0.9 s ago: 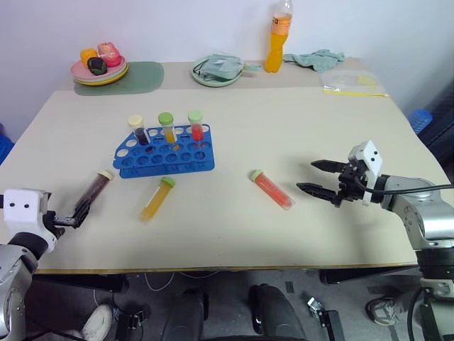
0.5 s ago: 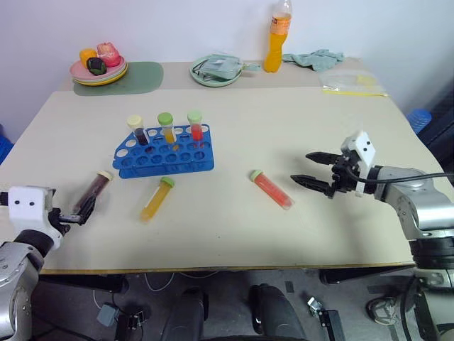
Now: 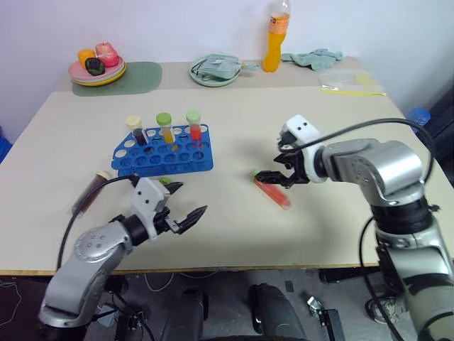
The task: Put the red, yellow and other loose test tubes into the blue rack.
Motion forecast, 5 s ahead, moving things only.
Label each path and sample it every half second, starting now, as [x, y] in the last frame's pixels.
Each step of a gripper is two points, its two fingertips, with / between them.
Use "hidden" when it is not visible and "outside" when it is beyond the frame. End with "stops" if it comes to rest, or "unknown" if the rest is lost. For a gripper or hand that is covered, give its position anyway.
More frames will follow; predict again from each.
red test tube with pale green cap: [272, 190] [270, 189] [220, 154] [191, 137] [186, 134] [185, 134] [185, 137] [189, 148] [182, 150] [189, 148] [190, 147]
yellow test tube with green cap: [157, 200] [155, 200] [152, 201] [151, 202] [151, 202] [151, 202] [151, 202] [151, 202] [143, 205] [149, 202] [150, 200]
left gripper: [183, 183]/[207, 206] [198, 190]/[221, 212] [179, 185]/[205, 203] [155, 182]/[185, 195] [145, 182]/[176, 192] [148, 180]/[178, 191] [147, 180]/[178, 191] [136, 178]/[171, 184] [133, 185]/[155, 190] [136, 187]/[159, 200] [145, 189]/[161, 198]
right gripper: [255, 177]/[274, 159] [260, 188]/[274, 175] [211, 157]/[225, 145] [183, 138]/[197, 129] [177, 132]/[191, 126] [176, 132]/[190, 126] [177, 136]/[190, 130] [168, 142]/[193, 120] [208, 185]/[219, 155] [207, 200]/[214, 166] [205, 208]/[212, 174]

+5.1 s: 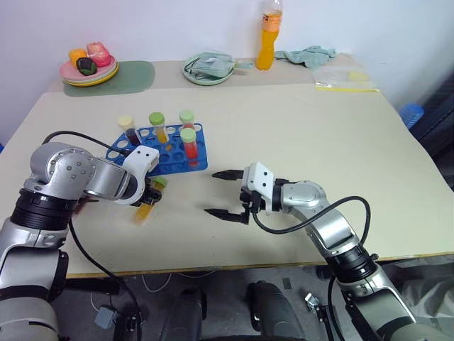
yellow test tube with green cap: [150, 200] [144, 183] [133, 143] [149, 133] [161, 134] [165, 139] [164, 146] [163, 149] [160, 150] [162, 149] [168, 148]
dark brown test tube with cream cap: [84, 196] [84, 196] hidden [89, 193] [88, 193] [88, 193] [88, 193] [88, 193] [83, 195] [76, 176] [60, 126]
left gripper: [147, 189]/[161, 197] [140, 173]/[157, 178] [124, 138]/[143, 135] [140, 128]/[156, 125] [152, 129]/[168, 127] [150, 128]/[171, 127] [130, 122]/[164, 124] [34, 108]/[83, 109] [71, 182]/[93, 189] [72, 165]/[92, 172] [47, 121]/[69, 117]
right gripper: [204, 210]/[211, 175] [206, 211]/[214, 177] [204, 206]/[214, 174] [202, 199]/[215, 169] [204, 194]/[217, 166] [204, 192]/[219, 164] [205, 191]/[219, 164] [211, 188]/[226, 161] [213, 190]/[225, 161] [212, 196]/[225, 166] [210, 203]/[221, 173]

